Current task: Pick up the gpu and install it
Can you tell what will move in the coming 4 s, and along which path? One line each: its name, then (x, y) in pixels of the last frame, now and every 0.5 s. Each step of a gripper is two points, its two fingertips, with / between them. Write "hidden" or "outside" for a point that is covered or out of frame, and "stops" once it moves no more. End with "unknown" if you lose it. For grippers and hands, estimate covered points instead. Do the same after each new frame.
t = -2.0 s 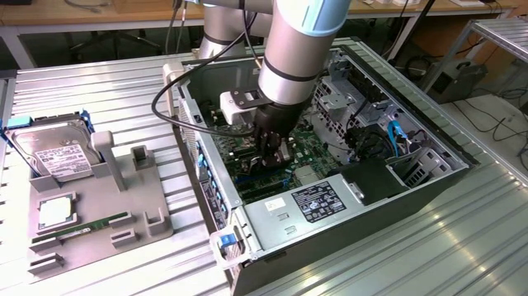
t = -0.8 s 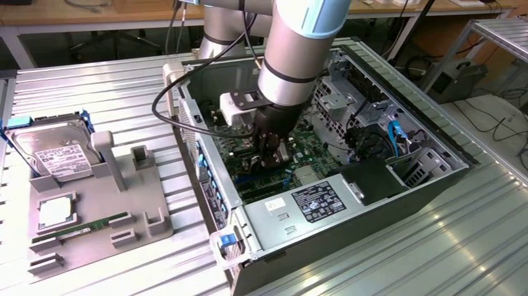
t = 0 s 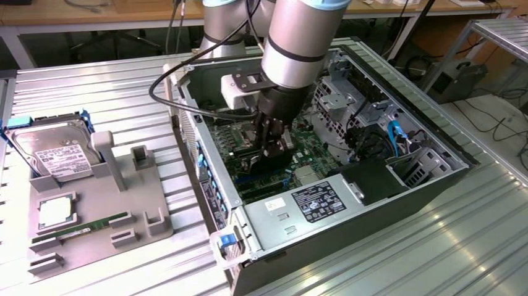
gripper: (259, 149)/(264, 159) (260, 149)/(264, 155) (260, 151)/(260, 151) (257, 153)/(257, 154) (256, 156)/(256, 156) (256, 157)/(256, 157) (255, 158)/(255, 158) (256, 154)/(256, 154) (257, 148)/(258, 148)

